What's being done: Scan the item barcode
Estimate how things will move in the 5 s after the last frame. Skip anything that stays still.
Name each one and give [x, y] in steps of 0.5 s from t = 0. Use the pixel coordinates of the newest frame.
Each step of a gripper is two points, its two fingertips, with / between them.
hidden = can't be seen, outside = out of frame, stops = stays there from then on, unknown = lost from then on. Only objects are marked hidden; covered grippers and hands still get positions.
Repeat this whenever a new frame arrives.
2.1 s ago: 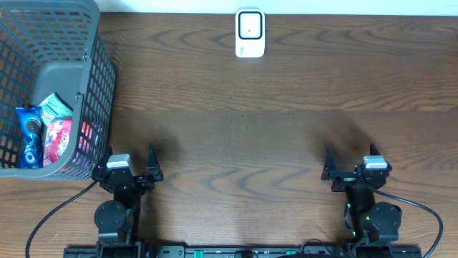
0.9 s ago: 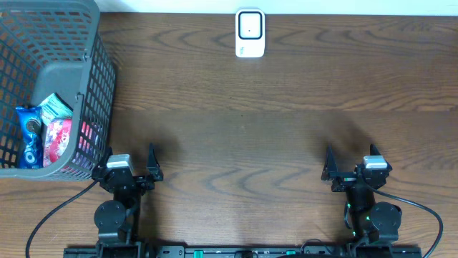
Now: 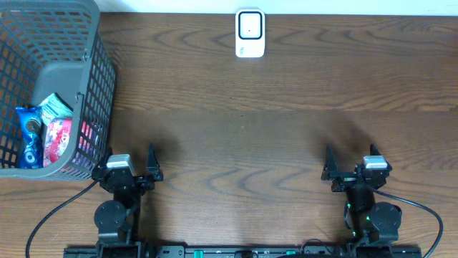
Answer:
robot's left gripper: [112, 148]/[150, 145] [112, 148]/[150, 145] [112, 148]/[150, 145] [112, 148]/[150, 145] [112, 148]/[150, 145] [114, 137]/[154, 139] [109, 124]/[153, 129] [109, 107]/[153, 112] [108, 106]/[152, 111] [98, 82]/[146, 92] [12, 51]/[63, 38]

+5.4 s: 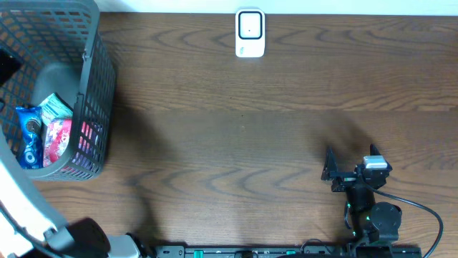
pink and purple packet: [68, 140] [68, 140] [68, 140] [68, 140] [65, 136] [71, 107] [136, 66] [225, 70] [280, 89] [297, 96] [303, 98]
robot's left gripper: outside/[9, 56] [14, 131]/[36, 97] [44, 134]/[67, 106] [59, 148]/[78, 124] [63, 132]/[66, 129] [4, 97]/[6, 90] [122, 39]/[128, 37] [235, 51]/[241, 50] [281, 84]/[290, 87] [276, 71]/[300, 78] [141, 22]/[174, 18]

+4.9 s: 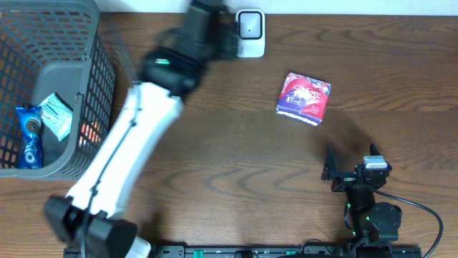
teal wipes packet: [56, 115] [56, 115] [56, 115] [56, 115] [56, 115] [56, 115] [43, 86] [56, 32] [218, 55] [250, 89] [258, 91]
robot's left gripper: [198, 26]/[228, 27] [15, 66]/[45, 42] [31, 109]/[47, 91] [44, 124]/[60, 109] [49, 120]/[64, 105] [58, 119]/[60, 117] [44, 90]/[46, 87] [65, 35]/[68, 32] [219, 57]/[223, 58] [246, 92]/[249, 92] [272, 104]/[275, 104]

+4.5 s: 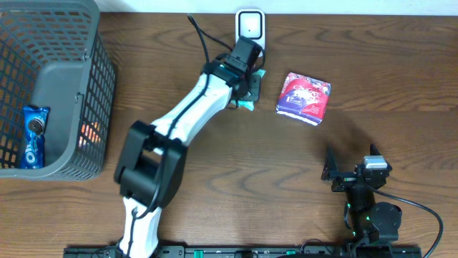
teal wipes packet: [250, 89] [257, 91] [265, 93] [269, 94] stops
robot's left gripper: [246, 90]/[249, 90] [270, 105]/[272, 105] [275, 102]/[278, 102] [255, 91]/[267, 89] [248, 78]/[264, 75] [112, 33]/[130, 23] outside/[5, 82] [35, 120]/[46, 95] [68, 125]/[81, 103] [81, 138]/[90, 119] [83, 129]/[84, 128]

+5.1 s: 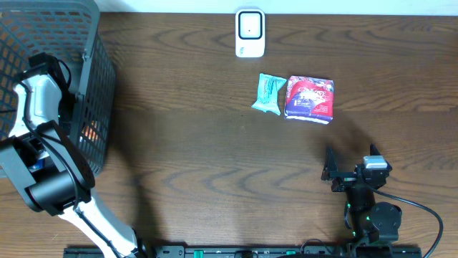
small orange tissue pack: [89, 132] [47, 90] [135, 91] [223, 93] [241, 101] [237, 98] stops
robot's left gripper: [83, 129]/[84, 128] [29, 83]/[30, 81] [110, 52]/[111, 51] [231, 78]/[233, 78] [248, 101]/[250, 102] [228, 81]/[247, 92] [193, 42]/[218, 48] [13, 34]/[46, 22] outside/[29, 95] [21, 125]/[51, 117] [24, 132]/[54, 126]

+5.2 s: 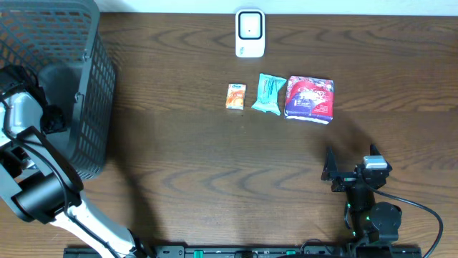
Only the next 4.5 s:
blue Oreo pack: hidden hidden [59, 110] [111, 58] [161, 37] [200, 62] [206, 87] [207, 90] [213, 95] [217, 94]
robot's left gripper: [28, 133]/[56, 129] [43, 132]/[46, 131] [9, 89]/[11, 87] [48, 14]/[52, 13] [184, 19]/[187, 19] [199, 56]/[201, 56] [206, 77]/[208, 76] [205, 82]/[207, 82] [212, 76]/[219, 74] [170, 51]/[188, 44]

